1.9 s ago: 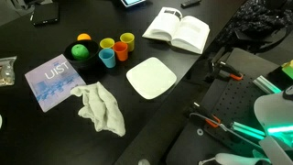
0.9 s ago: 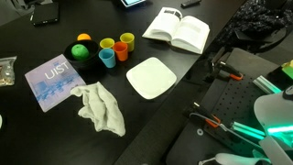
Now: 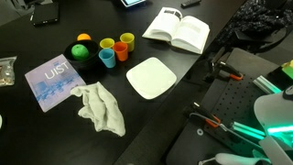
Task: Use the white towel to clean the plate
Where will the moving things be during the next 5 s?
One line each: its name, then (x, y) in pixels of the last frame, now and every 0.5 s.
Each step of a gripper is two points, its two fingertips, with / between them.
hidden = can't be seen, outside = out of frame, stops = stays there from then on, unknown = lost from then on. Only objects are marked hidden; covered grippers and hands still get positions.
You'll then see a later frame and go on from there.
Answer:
gripper: outside outside (179, 3)/(169, 13) (172, 26)/(166, 38) (158, 49)/(155, 64) (148, 68)/(147, 86) (131, 82)/(131, 101) (115, 92)/(114, 111) (97, 94)/(94, 113) (97, 98)/(97, 115) (99, 97)/(102, 111)

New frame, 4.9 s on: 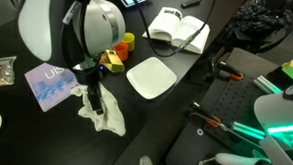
gripper: (99, 97)/(102, 112) (97, 96)/(100, 110) (92, 92)/(98, 105) (95, 84)/(102, 98) (111, 81)/(120, 95) (117, 88)/(126, 104) (122, 91)/(130, 109) (120, 100)/(128, 117) (108, 106)/(116, 125) (105, 103)/(112, 122) (108, 101)/(114, 119)

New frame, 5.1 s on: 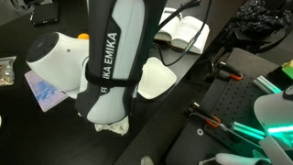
white towel: (103, 107) (103, 107) (104, 107) (104, 107) (104, 107) (104, 107) (104, 107) (103, 107) (102, 103) (102, 87) (108, 71)
gripper: (109, 101)/(114, 118) (111, 100)/(116, 116) (114, 105)/(118, 115) (117, 110)/(117, 111) (117, 110)/(117, 111) (117, 110)/(117, 111) (117, 110)/(117, 111) (116, 110)/(117, 111) (105, 105)/(105, 105) (99, 66)/(100, 67) (120, 41)/(120, 41)

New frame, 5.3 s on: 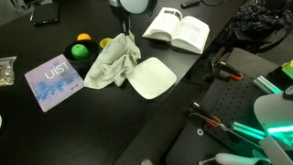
white towel: (114, 63) (122, 63) (130, 64) (137, 66) (144, 68) (154, 69) (163, 74) (161, 77) (157, 76) (157, 72) (158, 70)
white square plate: (152, 78) (152, 78) (152, 78) (152, 78) (152, 77) (158, 76) (166, 77) (165, 81) stops
gripper: (127, 33)/(127, 34) (149, 35)/(149, 36) (159, 54)/(159, 55) (163, 68)/(163, 68) (168, 84)/(168, 84) (168, 88)/(168, 89) (161, 92)/(161, 92) (146, 95)/(146, 95) (136, 94)/(136, 94) (131, 80)/(132, 80) (133, 70)/(133, 71)

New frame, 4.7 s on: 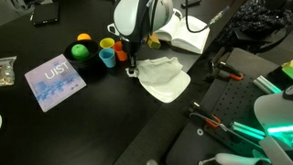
white towel: (157, 71) (159, 70) (160, 69) (161, 70) (162, 70) (164, 71) (168, 73) (170, 76) (169, 77) (169, 74) (170, 70)
gripper: (132, 73)/(132, 73) (133, 70)/(133, 70) (144, 78)/(144, 79) (151, 77)/(151, 78) (154, 77)/(154, 77) (159, 77)/(159, 77) (170, 80)/(170, 81) (177, 85)/(177, 86) (174, 87)/(174, 87) (163, 92)/(163, 92) (165, 82)/(165, 82)

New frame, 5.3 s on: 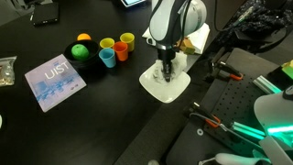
white towel: (170, 68) (171, 72) (172, 77) (167, 78) (167, 71) (168, 65) (165, 69) (158, 77) (151, 85) (140, 91) (130, 97)
gripper: (168, 80)/(168, 81) (175, 87)/(175, 87) (172, 95)/(172, 95) (163, 94)/(163, 95) (156, 86)/(156, 86) (159, 77)/(159, 78) (149, 79)/(149, 80) (147, 101)/(147, 102) (127, 108)/(127, 108) (111, 108)/(111, 109) (96, 121)/(96, 121)

